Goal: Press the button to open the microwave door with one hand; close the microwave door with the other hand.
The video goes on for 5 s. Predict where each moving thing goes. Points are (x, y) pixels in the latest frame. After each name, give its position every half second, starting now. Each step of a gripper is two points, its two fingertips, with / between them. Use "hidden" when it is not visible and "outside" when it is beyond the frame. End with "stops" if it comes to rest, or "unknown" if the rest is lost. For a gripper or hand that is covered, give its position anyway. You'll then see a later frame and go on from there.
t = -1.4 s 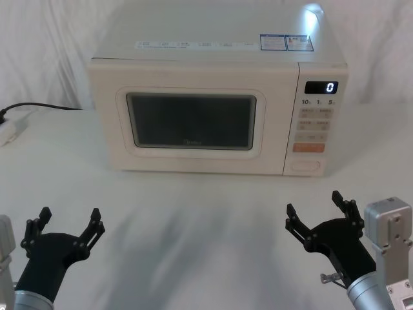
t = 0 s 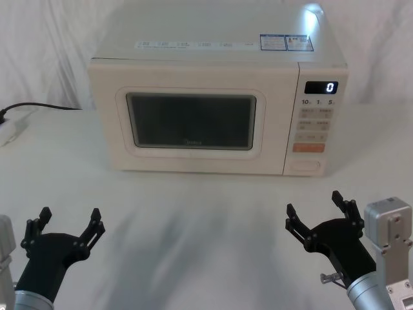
robot's right gripper: (289, 201)/(332, 190) (294, 199)/(327, 190) (304, 197)/(318, 194) (312, 198)/(313, 197) (316, 193)/(317, 192) (312, 179)/(313, 178) (307, 174)/(308, 174) (303, 172)/(304, 171) (298, 168)/(299, 168) (298, 166)/(299, 166) (303, 162)/(304, 162)

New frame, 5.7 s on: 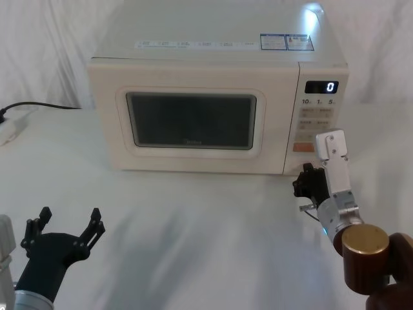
microwave door: (195, 116) (195, 116) (194, 116) (194, 116) (184, 132) (159, 171) (127, 191) stops
robot's right gripper: (305, 162)/(306, 162) (306, 162)/(307, 162) (306, 160)/(307, 160) (304, 159)/(305, 158) (302, 157)/(304, 157) (304, 158)/(305, 158) (305, 166)/(306, 166) (303, 176)/(304, 176) (315, 169)/(317, 168) (340, 169)/(357, 166) (347, 175)/(383, 172)

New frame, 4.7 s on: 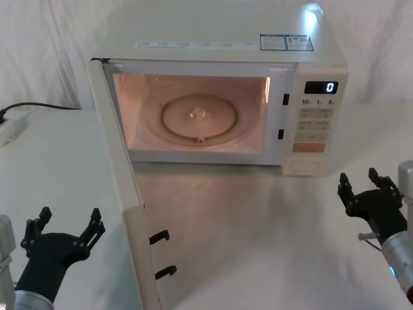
robot's left gripper: (47, 207)/(92, 208) (47, 207)/(92, 208) (47, 207)/(92, 208) (47, 207)/(92, 208) (47, 207)/(92, 208) (47, 207)/(92, 208) (47, 207)/(92, 208) (47, 207)/(92, 208) (47, 207)/(92, 208) (55, 207)/(84, 207) (65, 209)/(72, 209)
robot's right gripper: (344, 171)/(369, 167) (346, 176)/(388, 173) stops

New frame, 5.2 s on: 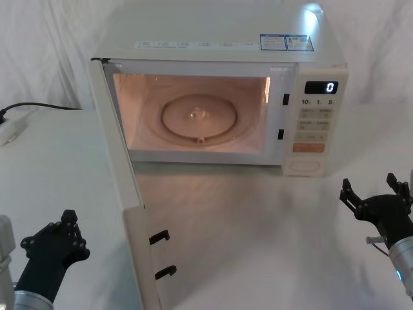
microwave door: (125, 191) (125, 191) (125, 191) (125, 191) (145, 179) (166, 168) (183, 152) (192, 138) (195, 128) (195, 123) (196, 119)
robot's left gripper: (67, 210)/(69, 210) (56, 212)/(58, 212) (57, 194)/(58, 194) (104, 172)/(105, 172) (125, 159)/(126, 159) (148, 139)/(149, 139) (174, 118)/(175, 118) (188, 104)/(189, 104) (198, 95)/(199, 95) (205, 83)/(207, 83) (202, 81)/(203, 81)

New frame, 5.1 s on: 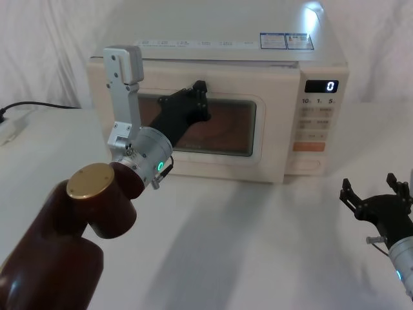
robot's left gripper: (201, 81)/(202, 81) (200, 78)/(201, 79) (199, 78)/(200, 78) (196, 79)/(197, 79) (184, 83)/(185, 83) (156, 99)/(159, 99) (132, 120)/(153, 124) (118, 144)/(154, 153) (117, 168)/(153, 177) (117, 181)/(153, 189) (117, 180)/(153, 188)

